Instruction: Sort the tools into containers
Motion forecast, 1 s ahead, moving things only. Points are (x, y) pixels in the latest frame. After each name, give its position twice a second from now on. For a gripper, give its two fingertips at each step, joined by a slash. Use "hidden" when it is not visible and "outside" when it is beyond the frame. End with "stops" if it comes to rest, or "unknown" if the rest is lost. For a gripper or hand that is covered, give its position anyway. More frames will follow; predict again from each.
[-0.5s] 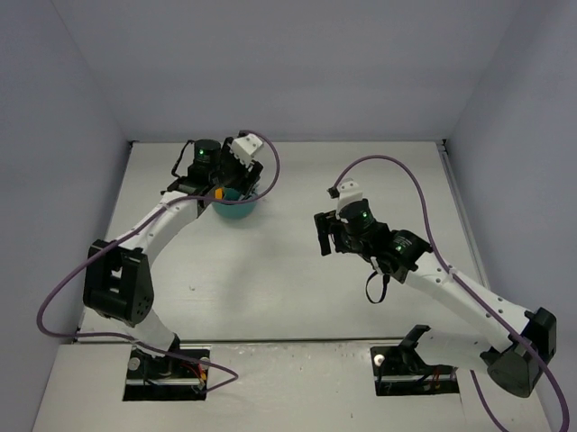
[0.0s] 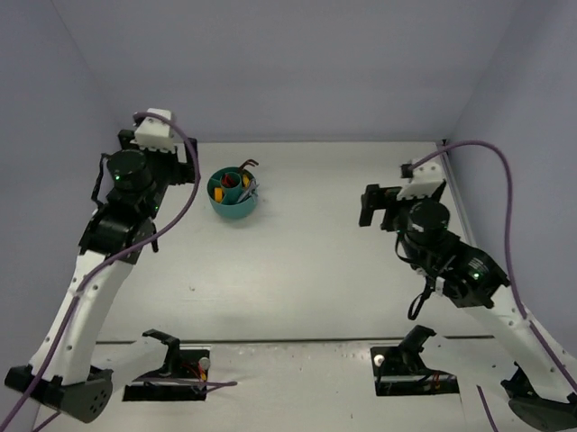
robot's left gripper: (162, 146)/(197, 151) (121, 221)/(157, 217) (124, 230)/(159, 223)
robot's right gripper: (363, 195)/(403, 192) (437, 201)/(481, 209) (439, 207)/(483, 214)

